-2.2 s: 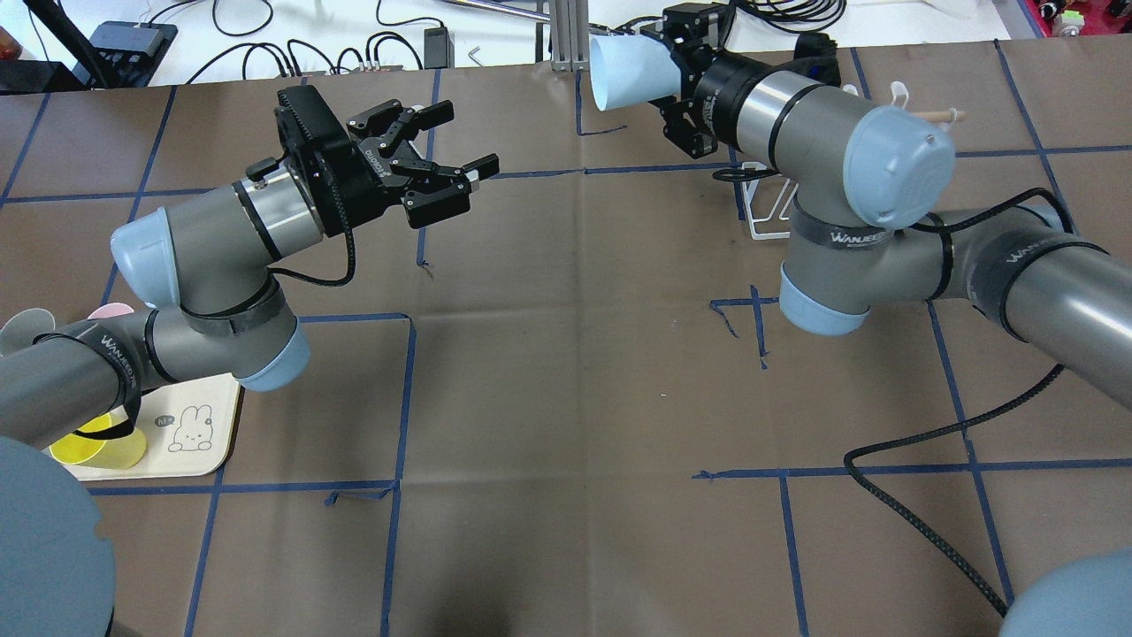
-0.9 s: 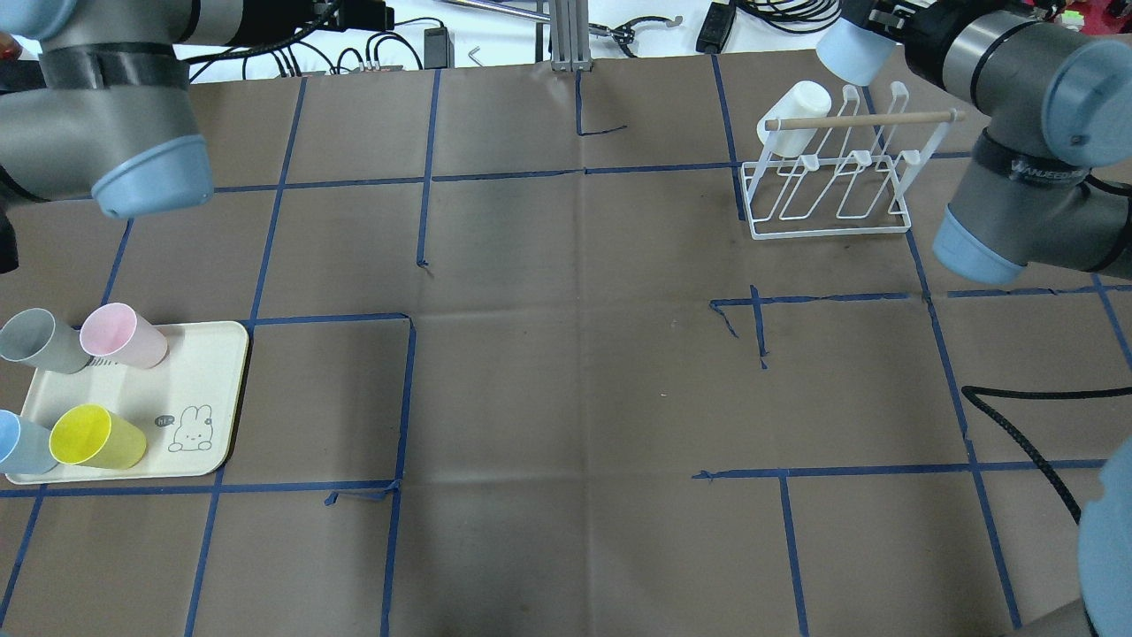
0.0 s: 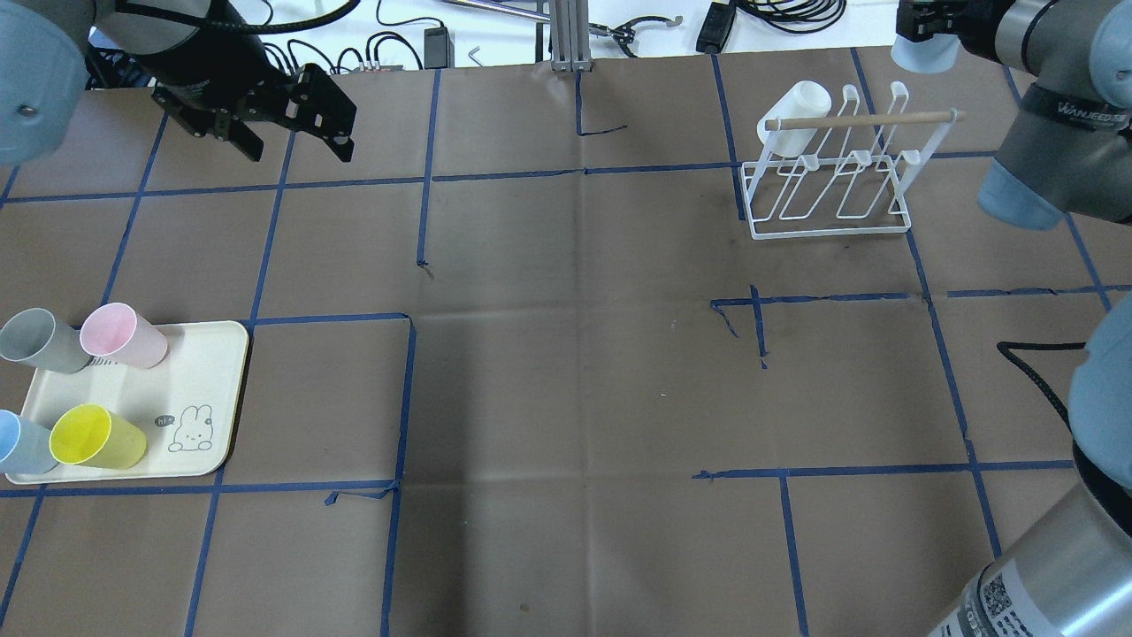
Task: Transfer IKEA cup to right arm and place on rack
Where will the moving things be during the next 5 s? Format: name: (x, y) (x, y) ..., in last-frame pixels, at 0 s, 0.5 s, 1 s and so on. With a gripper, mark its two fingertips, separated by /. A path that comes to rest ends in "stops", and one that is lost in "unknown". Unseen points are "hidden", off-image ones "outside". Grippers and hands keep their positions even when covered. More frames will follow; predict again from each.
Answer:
light blue cup: (927, 41) (930, 41) (930, 41) (922, 52) (914, 63) (910, 67) (903, 76) (892, 93) (880, 110) stops
robot's left gripper: (262, 158)/(345, 158) (252, 220)/(338, 216) (248, 230)/(335, 222) (248, 224)/(335, 217) (247, 224)/(335, 215) (261, 214)/(350, 208) stops
robot's right gripper: (905, 7)/outside (909, 10)/outside (909, 10)/outside (892, 41)/(939, 32) (889, 47)/(935, 38) (886, 47)/(932, 39) (882, 51)/(937, 42) (879, 53)/(944, 44) (891, 28)/(960, 18) (869, 8)/outside (856, 15)/(927, 3)

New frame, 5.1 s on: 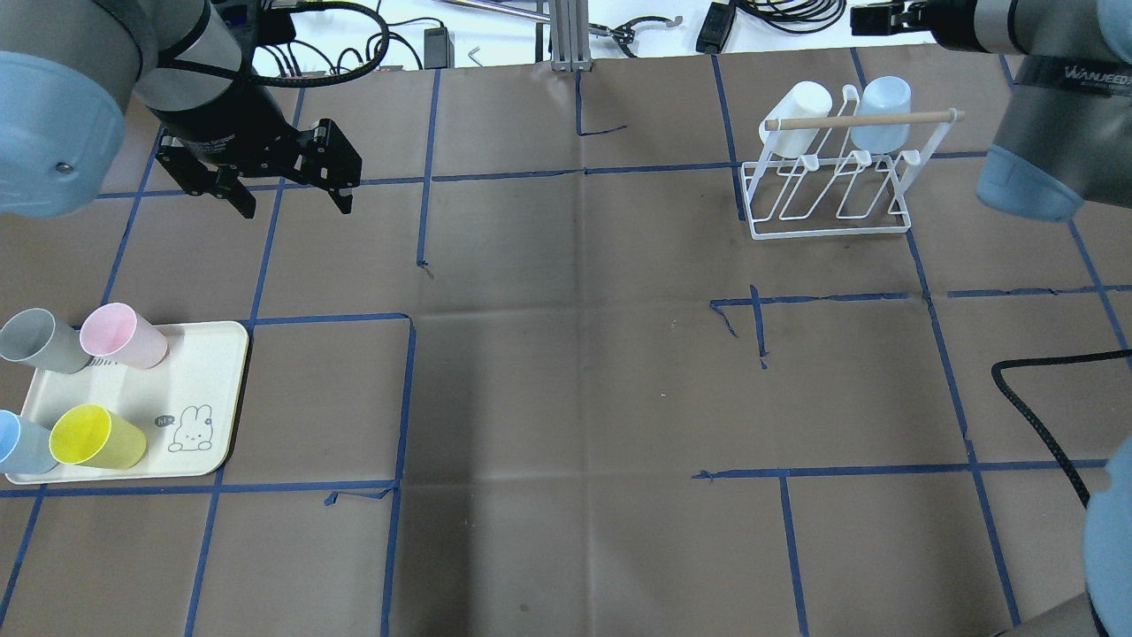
robot's right gripper: (856, 15)/(926, 4) (854, 16)/(925, 5) (832, 52)/(903, 46) (829, 57)/(901, 52) (829, 57)/(900, 52) (807, 74)/(881, 72) (803, 84)/(876, 84) (800, 119)/(875, 120) (781, 149)/(857, 149) (766, 199)/(846, 194) (771, 223)/(857, 215)

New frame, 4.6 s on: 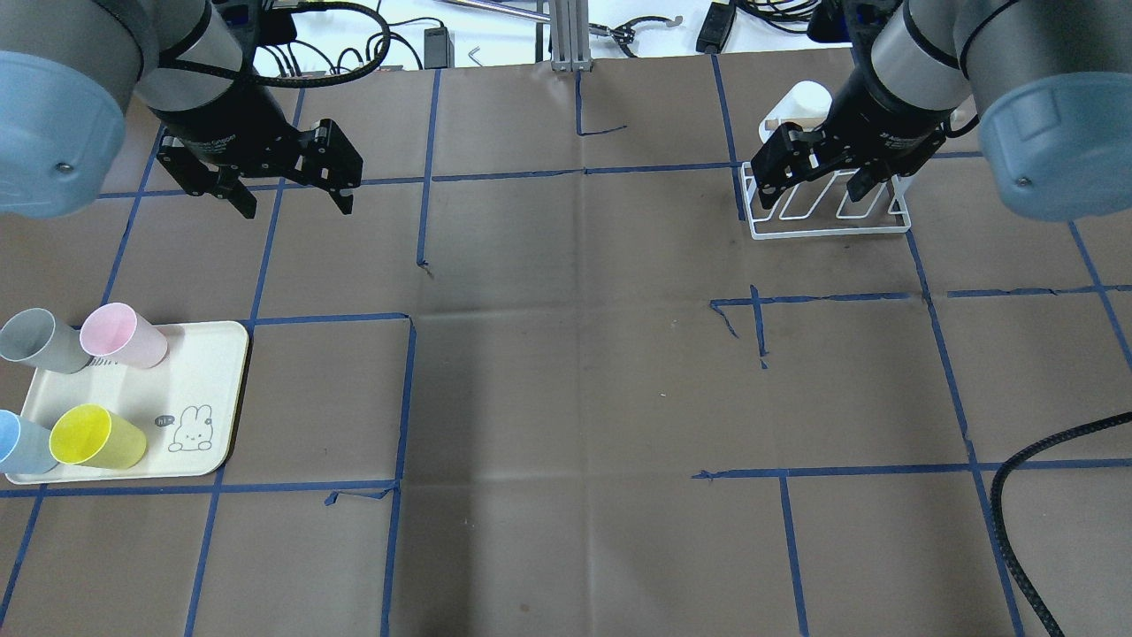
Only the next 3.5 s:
robot's right gripper: (766, 203)/(847, 197) (769, 231)/(856, 222) (765, 243)/(856, 234) (759, 246)/(851, 238) (769, 242)/(861, 236) (788, 242)/(880, 241) (749, 262)/(840, 255) (745, 259)/(836, 251)

